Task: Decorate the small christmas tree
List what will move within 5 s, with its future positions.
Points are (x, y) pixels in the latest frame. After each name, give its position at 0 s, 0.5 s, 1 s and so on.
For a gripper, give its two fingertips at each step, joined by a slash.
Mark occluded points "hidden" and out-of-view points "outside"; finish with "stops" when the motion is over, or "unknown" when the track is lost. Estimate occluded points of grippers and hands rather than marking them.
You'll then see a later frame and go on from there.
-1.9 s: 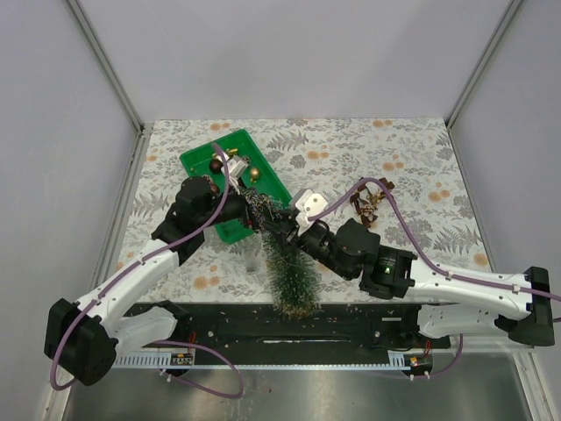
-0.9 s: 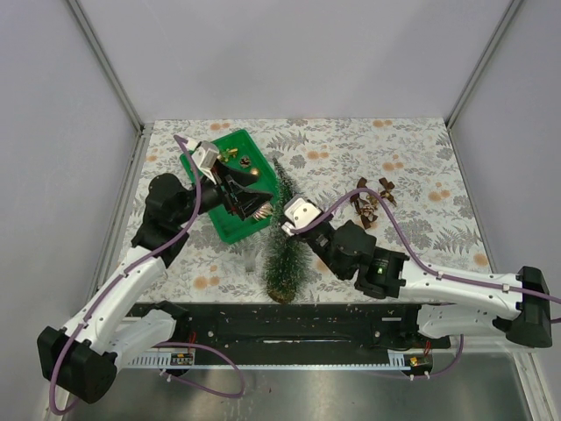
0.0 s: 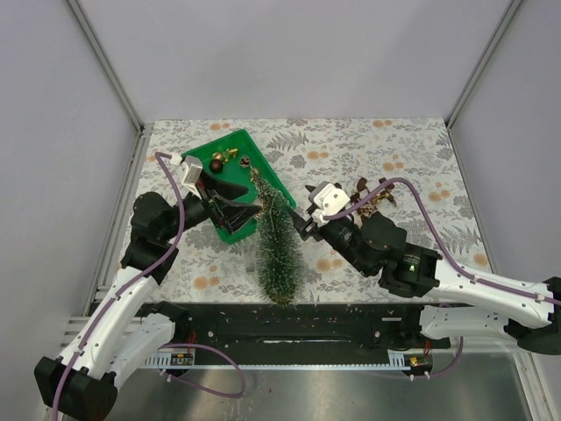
small green christmas tree: (278, 243) (278, 245) (278, 247) (279, 246) (285, 237) (292, 223) (302, 204) (309, 198) (314, 195) stops
robot's left gripper: (249, 188)/(261, 205) (254, 203)/(263, 220) (257, 211)/(261, 222) (264, 214)/(264, 216) (265, 207)/(266, 208) (259, 204)/(260, 205) (254, 200)/(255, 201) (250, 197)/(256, 209) (245, 194)/(258, 214) (238, 194)/(256, 210) (226, 195)/(248, 208)
robot's right gripper: (286, 205)/(305, 186) (280, 206)/(301, 183) (274, 225)/(286, 202) (279, 219)/(280, 216) (288, 205)/(288, 205) (295, 197)/(295, 197) (304, 182)/(304, 182) (315, 171)/(315, 170) (310, 180)/(327, 166) (330, 169)/(359, 147) (369, 137)/(403, 140)

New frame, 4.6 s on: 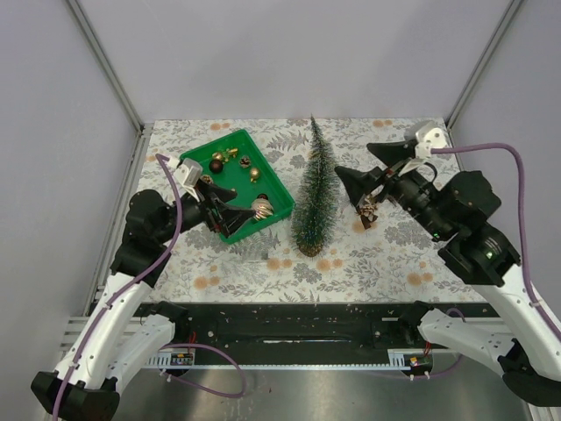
brown ribbon garland with gold berries: (370, 202) (370, 202) (370, 202) (370, 202) (372, 205) (384, 191) (383, 188) (372, 189) (367, 189) (364, 190) (358, 185)
robot's left gripper: (237, 193)/(255, 209) (224, 196)/(246, 209) (214, 202)/(239, 213) (208, 202)/(234, 215) (208, 204)/(234, 217) (222, 211)/(242, 228) (269, 229)/(274, 260) (298, 192)/(307, 226) (325, 184)/(329, 224) (338, 177)/(342, 211) (346, 194)/(346, 195)
robot's right gripper: (337, 165)/(367, 144) (376, 138)/(408, 146) (382, 186)/(403, 202) (380, 189)/(396, 201) (393, 197)/(394, 198) (404, 184)/(405, 185) (408, 170)/(409, 171) (396, 171)/(397, 171) (391, 164)/(391, 164) (389, 164)/(389, 164) (380, 163)/(380, 163)

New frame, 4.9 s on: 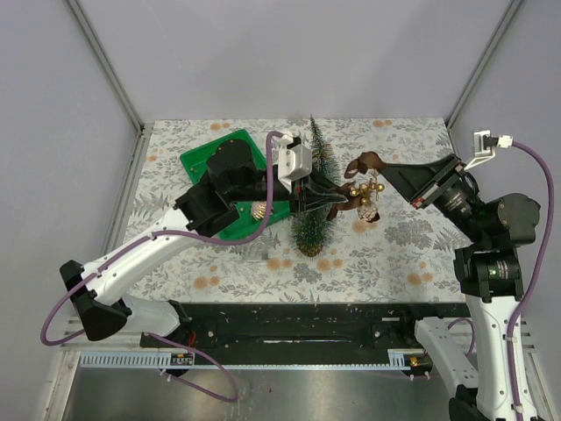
brown ribbon garland with gold berries: (359, 186) (350, 178) (337, 175) (330, 174) (327, 175) (326, 180) (327, 185) (329, 189) stops
robot's left gripper: (347, 193)/(347, 196) (329, 177)/(329, 177) (317, 167)/(317, 167) (308, 171)/(308, 171) (300, 167)/(300, 167) (301, 171)/(301, 171) (298, 173)/(301, 177) (298, 176)/(302, 181) (295, 175)/(300, 182) (294, 175)/(300, 182) (296, 176)/(305, 188)
robot's right gripper: (381, 163)/(381, 163) (377, 160)/(377, 160) (362, 152)/(363, 152) (354, 151)/(355, 151) (349, 155)/(350, 156) (348, 162)/(349, 162) (345, 169)/(348, 170) (354, 178)/(368, 183) (358, 186)/(371, 190) (356, 170)/(370, 176) (349, 164)/(362, 169)

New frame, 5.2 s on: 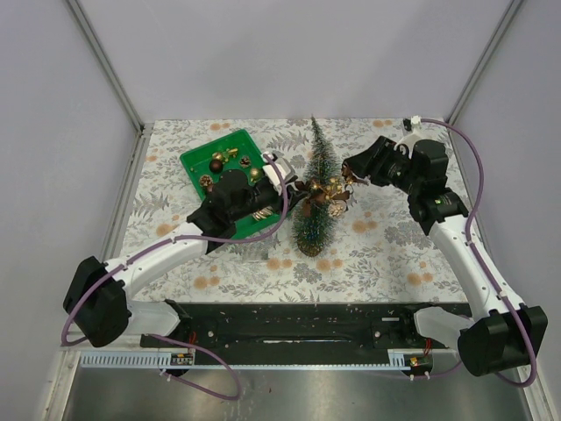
robot's left gripper: (298, 178)/(308, 192) (309, 181)/(317, 195) (300, 176)/(313, 197) (276, 174)/(296, 200) (237, 169)/(261, 185) (225, 163)/(251, 172) (249, 191)/(273, 203) (259, 189)/(282, 203) (240, 191)/(264, 203) stops
robot's right gripper: (344, 161)/(356, 165) (328, 167)/(337, 170) (330, 169)/(344, 173) (343, 163)/(365, 168) (358, 157)/(384, 162) (372, 161)/(400, 167) (370, 195)/(396, 204) (366, 196)/(390, 211) (342, 179)/(353, 191) (303, 175)/(315, 182) (288, 188)/(300, 192)

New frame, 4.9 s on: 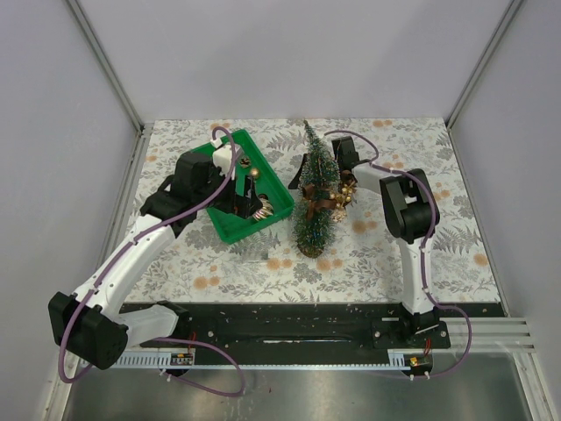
green plastic tray: (237, 185) (237, 185) (246, 175) (290, 157) (344, 162) (360, 169) (366, 172) (373, 175) (387, 182) stops
large ribbed gold bauble: (261, 208) (261, 208) (264, 201) hidden (357, 192) (370, 202) (375, 207) (377, 208) (387, 214) (393, 217) (395, 218)
dark brown ball: hidden hidden hidden (295, 128) (357, 134) (372, 141) (379, 144) (387, 146) (399, 151) hidden hidden
copper brown ball: hidden hidden hidden (304, 147) (361, 156) (373, 163) (379, 167) (386, 170) (399, 178) hidden hidden
small gold ball: (254, 174) (254, 174) (264, 167) (315, 153) (371, 161) (383, 170) (387, 175) (386, 177) hidden hidden hidden
small frosted pinecone: (245, 161) (245, 161) (255, 154) (312, 137) (371, 146) (385, 157) (392, 161) hidden hidden hidden hidden
small gold gift ornament: hidden hidden hidden (310, 129) (377, 140) (391, 149) (397, 153) hidden (411, 159) hidden (422, 161)
robot's right gripper: (290, 188)/(302, 191) (282, 192)/(294, 194) (290, 188)/(292, 188) (333, 178)/(336, 179) (379, 194)/(382, 195) (391, 205)/(409, 214) (394, 168)/(409, 177) (404, 188)/(408, 190) (419, 188)/(438, 198) (363, 148)/(384, 159) (346, 167)/(362, 172)

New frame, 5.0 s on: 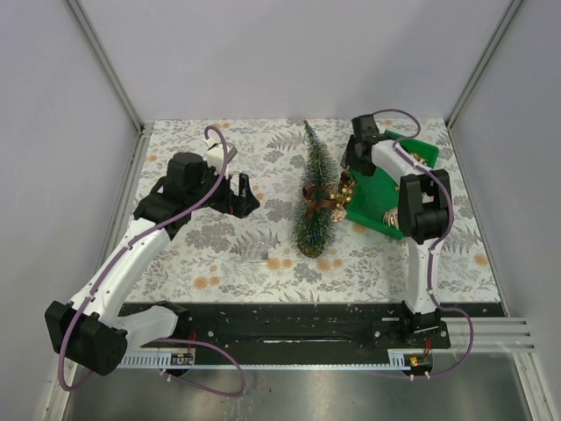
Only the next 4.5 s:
small green christmas tree: (316, 195) (316, 195) (316, 195) (316, 195) (314, 195) (310, 196) (303, 197) stops
brown ribbon garland with gold berries: (331, 196) (331, 196) (331, 196) (329, 197) (328, 198) (329, 208) (330, 226) (332, 244) (337, 253) (338, 263)
green plastic tray: (391, 184) (396, 189) (401, 195) stops
large ribbed gold bauble: (395, 218) (413, 227) (424, 231) (425, 232) (426, 232) (426, 232) (427, 232) (427, 232) hidden (430, 231)
robot's left gripper: (234, 194)/(259, 203) (235, 194)/(259, 203) (241, 193)/(264, 202) (270, 197)/(287, 203) (286, 200)/(300, 206) (302, 197)/(303, 197) (288, 210)/(288, 210) (281, 214)/(281, 214) (285, 202)/(285, 202) (284, 201)/(287, 201)
robot's right gripper: (346, 168)/(362, 173) (356, 197)/(360, 198) (356, 200)/(377, 203) (343, 179)/(361, 187) (324, 182)/(337, 189) (318, 185)/(331, 192) (320, 172)/(337, 178) (347, 169)/(365, 177) (350, 185)/(369, 193) (341, 231)/(359, 235)

